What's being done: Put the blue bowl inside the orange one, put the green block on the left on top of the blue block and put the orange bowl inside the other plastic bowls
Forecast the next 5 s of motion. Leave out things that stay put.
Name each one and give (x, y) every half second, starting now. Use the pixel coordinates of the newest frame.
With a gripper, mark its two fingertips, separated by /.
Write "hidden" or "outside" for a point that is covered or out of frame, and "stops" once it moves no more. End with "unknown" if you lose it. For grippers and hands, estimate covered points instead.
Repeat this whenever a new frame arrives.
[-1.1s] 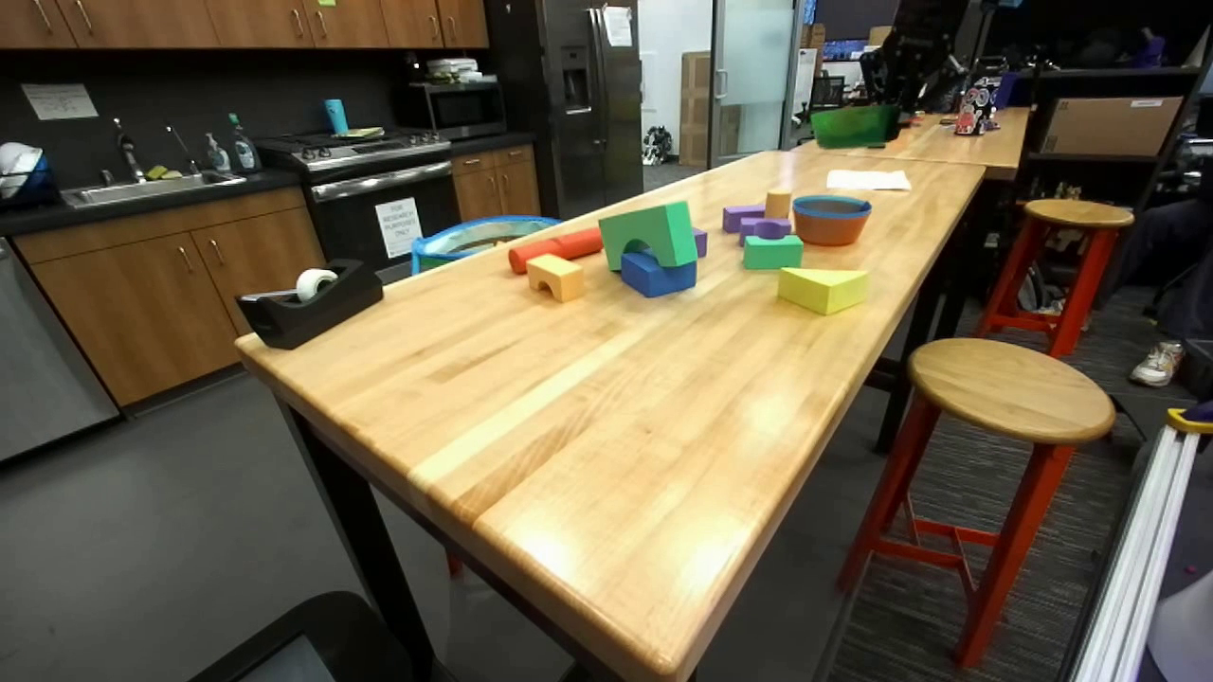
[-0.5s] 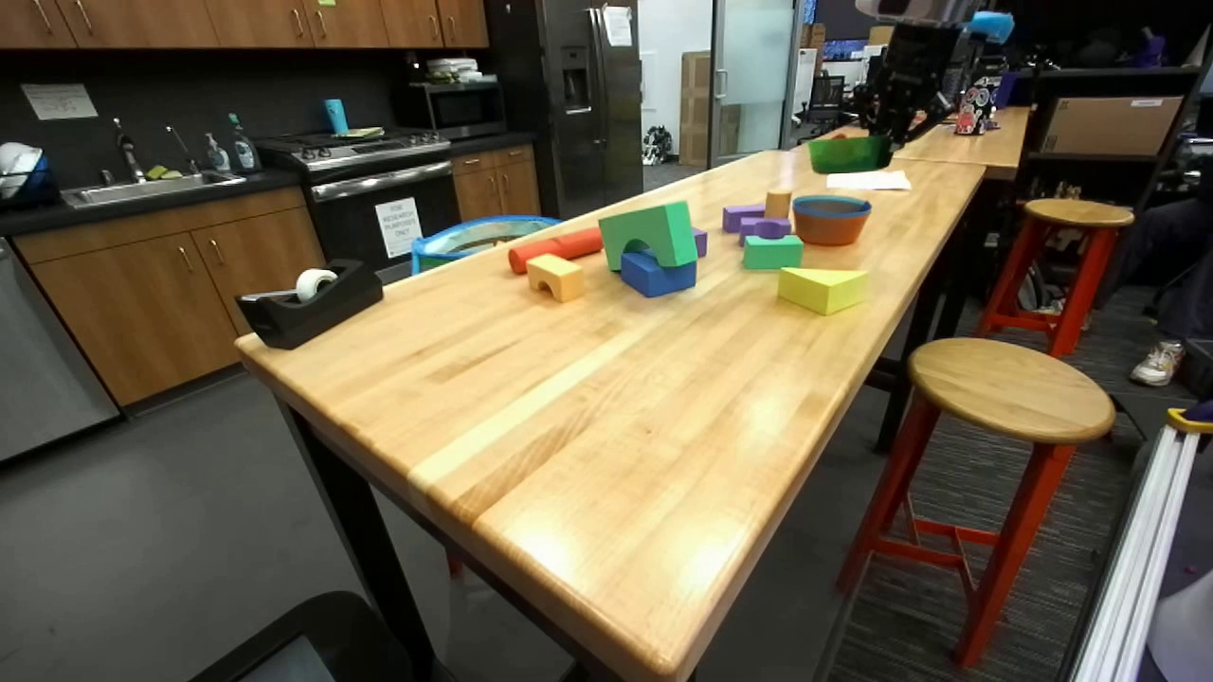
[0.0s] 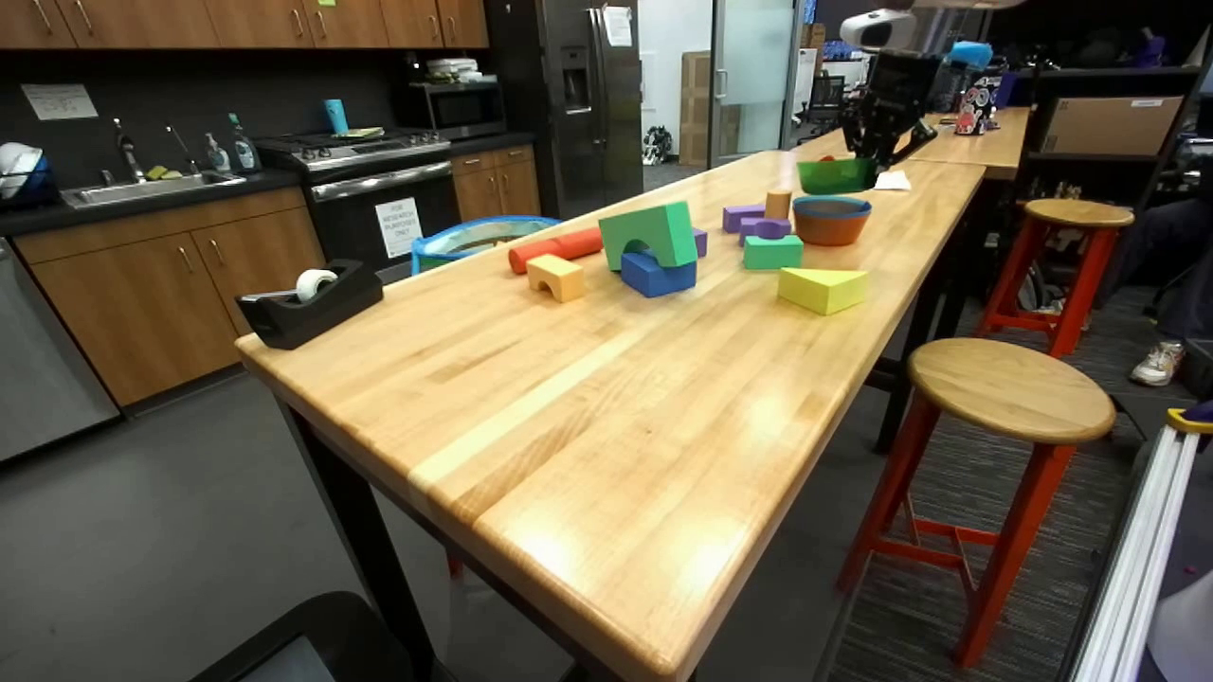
green plastic bowl: (834, 174) (834, 180) (833, 185) (831, 190) (830, 196) (829, 204) stops
small red toy: (826, 165) (826, 170) (826, 176) (825, 181) (824, 186) (819, 192) (821, 197) stops
gripper: (860, 187)/(867, 189) (859, 192)/(866, 194) (858, 198)/(865, 200) (859, 202)/(865, 204) (855, 205)/(862, 208) (848, 206)/(859, 210) (837, 197)/(873, 211) (830, 182)/(880, 201) (828, 158)/(880, 180) (845, 161)/(909, 176) (895, 172)/(978, 170)

